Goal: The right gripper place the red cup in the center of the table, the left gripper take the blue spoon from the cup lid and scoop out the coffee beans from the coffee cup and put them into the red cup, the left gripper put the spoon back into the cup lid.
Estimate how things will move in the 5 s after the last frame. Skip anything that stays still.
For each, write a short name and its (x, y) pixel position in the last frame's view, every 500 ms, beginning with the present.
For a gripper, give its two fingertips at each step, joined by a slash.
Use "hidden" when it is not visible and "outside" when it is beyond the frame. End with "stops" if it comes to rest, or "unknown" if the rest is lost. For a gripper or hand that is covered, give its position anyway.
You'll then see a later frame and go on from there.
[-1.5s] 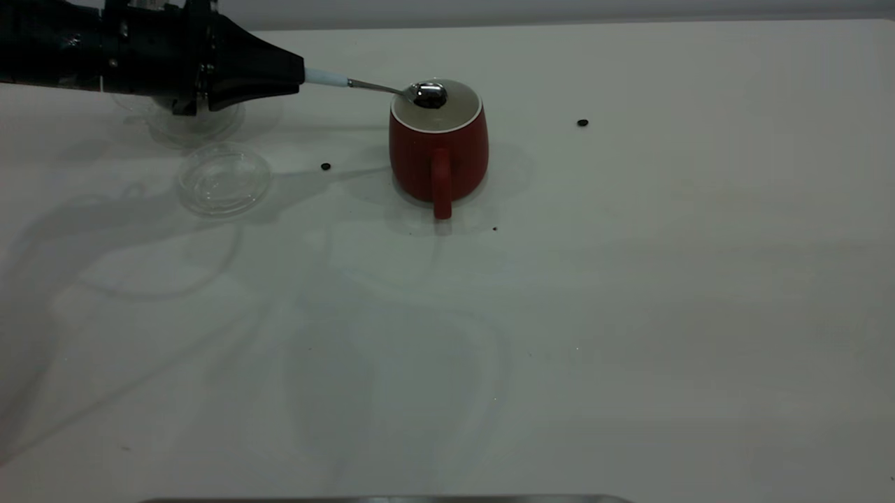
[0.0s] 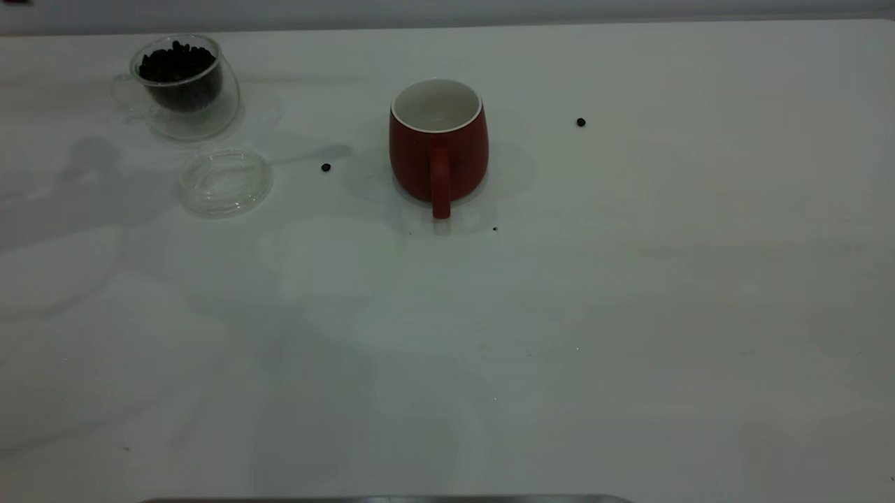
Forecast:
metal spoon with light blue handle: hidden (98, 112) (123, 151) (143, 169) (157, 165) (178, 161) (187, 160) stops
clear glass cup lid: (224, 182) (224, 182) (220, 183) (215, 183) (214, 181) (225, 170) (230, 166) stops
robot's left gripper: outside outside (40, 158)/(41, 148) (76, 187)/(76, 176) (87, 174)/(86, 164) (119, 167)/(120, 157) (120, 164)/(120, 152) (111, 158)/(104, 115) (41, 188)/(29, 140) outside outside

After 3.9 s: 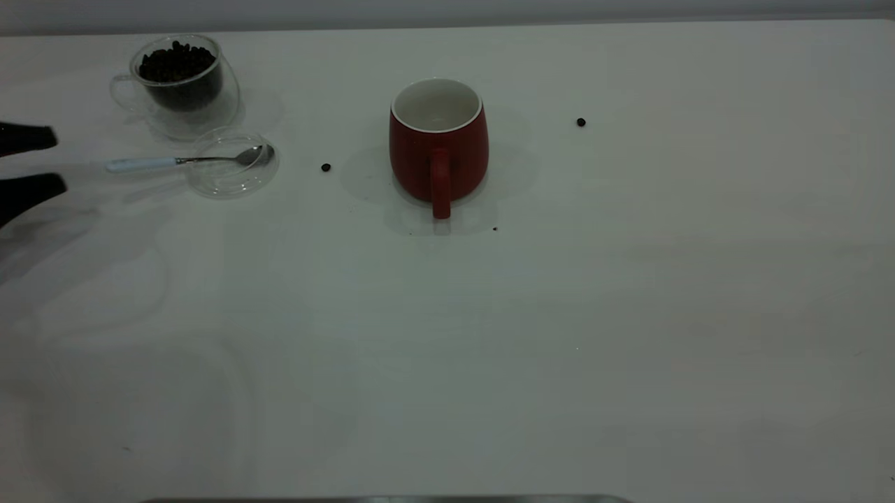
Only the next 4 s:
robot's left gripper: (59, 181)/(48, 135) outside outside outside outside outside outside outside outside

